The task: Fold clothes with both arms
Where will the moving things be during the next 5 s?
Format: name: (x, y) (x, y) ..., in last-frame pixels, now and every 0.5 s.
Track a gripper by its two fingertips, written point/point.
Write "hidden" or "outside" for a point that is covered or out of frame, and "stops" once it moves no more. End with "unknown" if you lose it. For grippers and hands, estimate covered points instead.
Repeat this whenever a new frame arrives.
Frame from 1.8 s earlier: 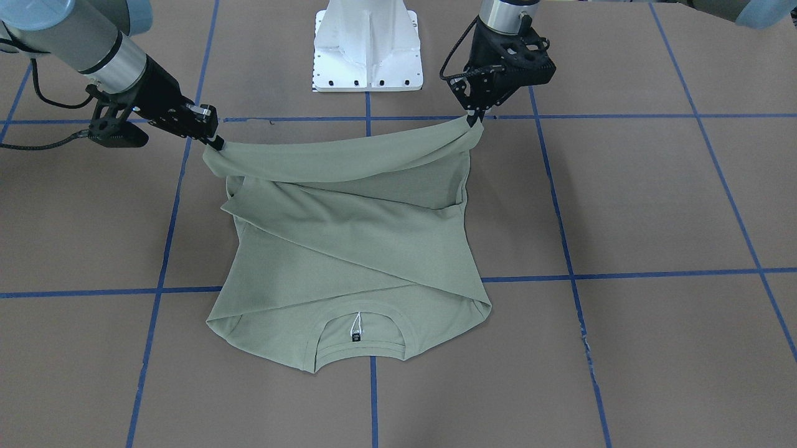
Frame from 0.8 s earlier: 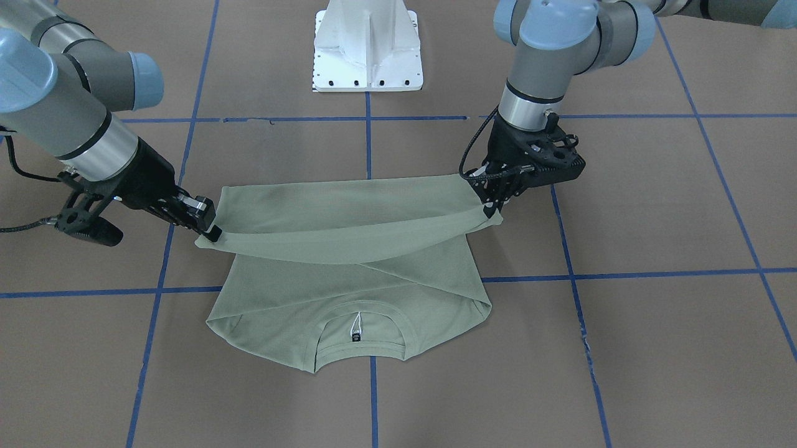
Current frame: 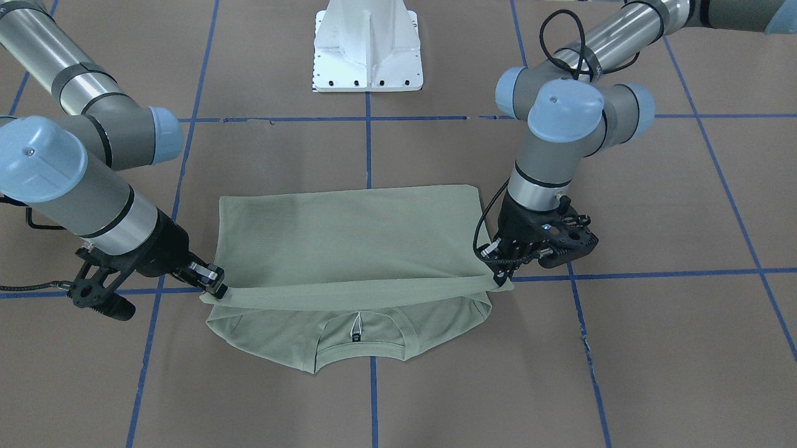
sage green T-shirt: (350, 270) (352, 271) (352, 271) (352, 271) (352, 271) (352, 271) (352, 271) (352, 271) (352, 271) (352, 271) (336, 251)
robot's left gripper: (502, 292)/(500, 293) (504, 305)/(502, 306) (495, 312)/(492, 313) (494, 313)/(491, 314) (505, 305)/(477, 318) (508, 298)/(469, 315) (506, 294)/(466, 311) stops
robot's right gripper: (220, 300)/(218, 299) (215, 316)/(213, 315) (220, 323)/(217, 322) (220, 327)/(218, 326) (233, 332)/(206, 320) (241, 279)/(203, 273) (244, 222)/(208, 219) (246, 214)/(210, 210) (250, 212)/(216, 208) (241, 211)/(235, 211) (222, 180)/(219, 180)

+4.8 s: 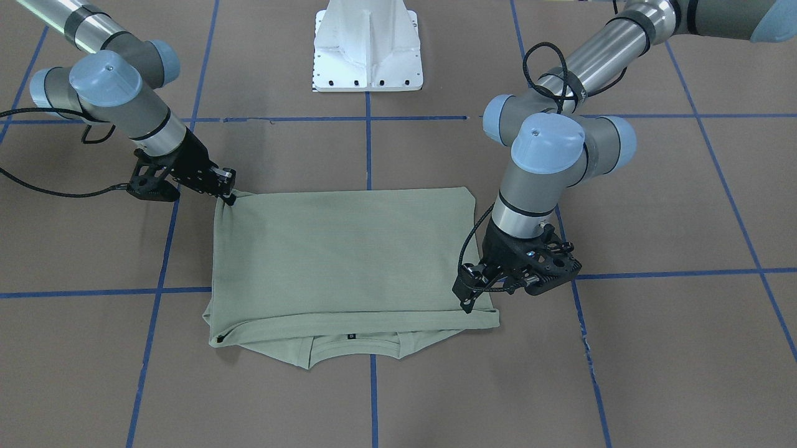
sage green T-shirt: (349, 270) (319, 226) (290, 182) (276, 162) (276, 162) (276, 162) (276, 162) (276, 162) (276, 161) (276, 160) (285, 167)
robot's left gripper: (505, 293)/(466, 310) (500, 289)/(460, 305) (496, 280)/(456, 294) (492, 273)/(451, 286) (463, 227)/(423, 235) (421, 161)/(388, 170) (411, 154)/(381, 166) (412, 158)/(384, 171) (407, 160)/(384, 171) (396, 163)/(391, 166) (402, 175)/(400, 176)
robot's right gripper: (233, 203)/(230, 202) (218, 140)/(215, 140) (224, 77)/(221, 78) (240, 43)/(224, 46) (234, 74)/(199, 80) (196, 112)/(162, 116) (185, 122)/(152, 126) (183, 124)/(150, 127) (182, 124)/(148, 127) stops

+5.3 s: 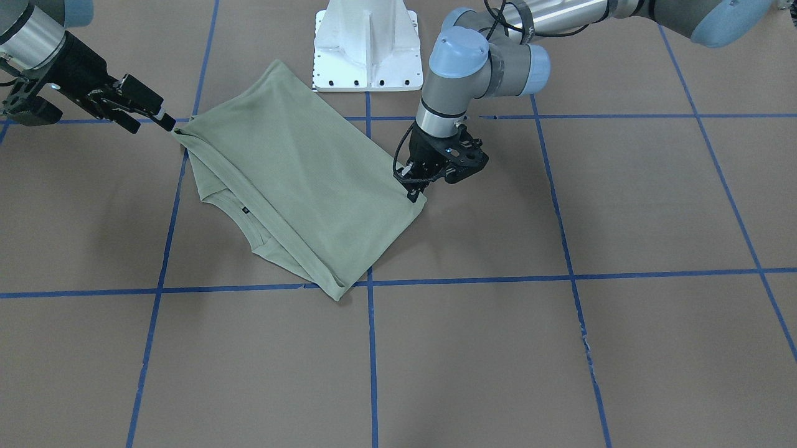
sage green T-shirt: (299, 179) (324, 211) (345, 245) (359, 283) (363, 294) stops
robot's left gripper: (413, 197)/(410, 199) (437, 244)/(434, 246) (444, 303)/(441, 304) (437, 365)/(434, 367) (442, 384)/(426, 389) (464, 365)/(418, 377) (500, 284)/(456, 289) (495, 223)/(451, 223) (489, 215)/(445, 214) stops
robot's right gripper: (173, 128)/(140, 130) (163, 136)/(131, 138) (159, 145)/(126, 145) (162, 155)/(129, 155) (164, 157)/(131, 157) (181, 165)/(146, 164) (247, 177)/(202, 175) (314, 192)/(267, 194) (324, 190)/(282, 196) (315, 189)/(273, 195) (307, 189)/(265, 194)

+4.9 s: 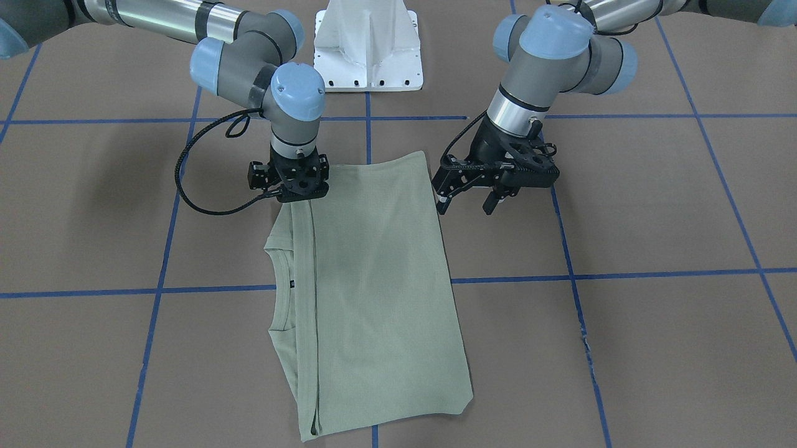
robot's left gripper: (484, 214)/(441, 213) (477, 211)/(435, 210) (469, 205)/(427, 204) (468, 204)/(425, 202) (467, 197)/(424, 193) (462, 188)/(418, 181) (460, 184)/(415, 176) (458, 182)/(413, 173) (458, 181)/(412, 171) (460, 182)/(414, 172) (454, 168)/(411, 162)
robot's right gripper: (308, 188)/(267, 194) (294, 194)/(252, 199) (260, 200)/(215, 206) (274, 210)/(227, 217) (306, 245)/(261, 256) (313, 267)/(268, 279) (304, 282)/(258, 294) (298, 286)/(251, 299) (270, 298)/(222, 311) (264, 307)/(214, 321) (283, 283)/(232, 299)

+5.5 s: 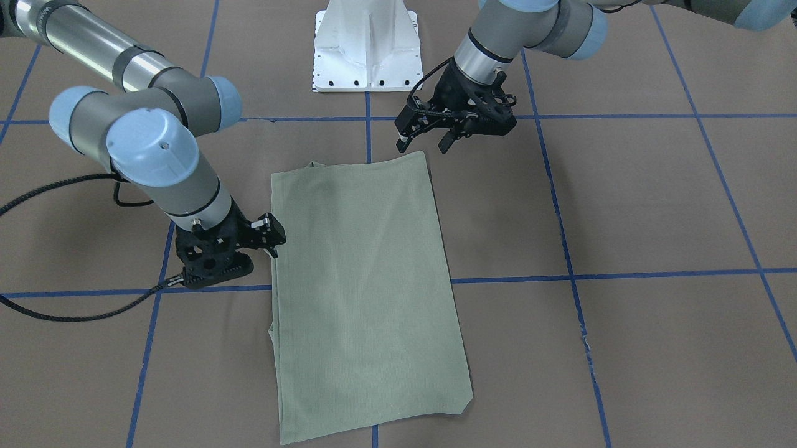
robot's left gripper: (431, 143)/(395, 146) (428, 136)/(396, 148) (430, 154)/(400, 169) (427, 162)/(401, 177) (423, 165)/(402, 176) (423, 169)/(405, 179) (421, 170)/(406, 178) (417, 171)/(411, 174) (411, 164)/(408, 165) (404, 155)/(402, 155) (404, 154)/(402, 155)
robot's right gripper: (264, 237)/(213, 250) (259, 219)/(209, 230) (259, 218)/(209, 228) (259, 217)/(208, 228) (259, 217)/(209, 227) (259, 217)/(208, 227) (258, 217)/(208, 227) (257, 217)/(207, 227) (267, 208)/(218, 216) (304, 186)/(260, 183) (313, 164)/(275, 154)

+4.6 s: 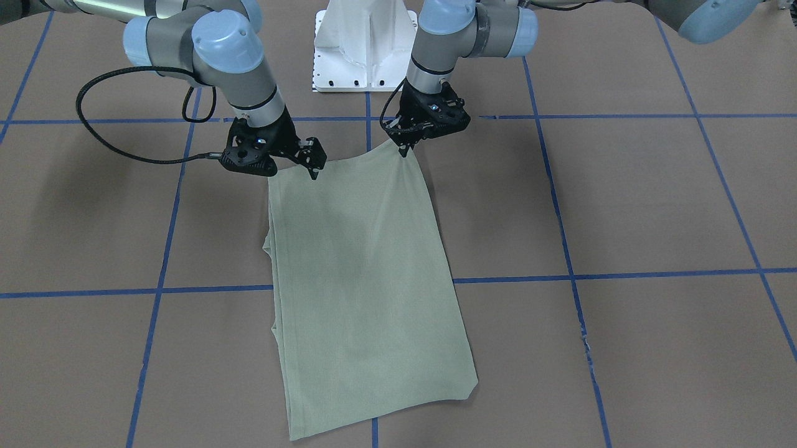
sage green T-shirt: (364, 291) (364, 291) (364, 291) (364, 291) (364, 291) (364, 291) (364, 291) (362, 286) (363, 270) (366, 248) (368, 226)
robot's left gripper: (404, 154)/(402, 155) (404, 154)/(402, 154) (403, 154)/(401, 154) (402, 153)/(400, 154) (402, 153)/(400, 154) (402, 153)/(400, 154) (402, 153)/(400, 154) (403, 153)/(400, 154) (403, 153)/(400, 154) (407, 147)/(404, 147) (400, 104)/(397, 104)
robot's right gripper: (312, 178)/(270, 172) (313, 163)/(276, 151) (316, 170)/(281, 156) (315, 173)/(281, 158) (315, 173)/(282, 159) (314, 174)/(281, 159) (309, 173)/(287, 164) (307, 171)/(293, 165) (303, 167)/(302, 166) (306, 157)/(305, 156) (324, 111)/(323, 110)

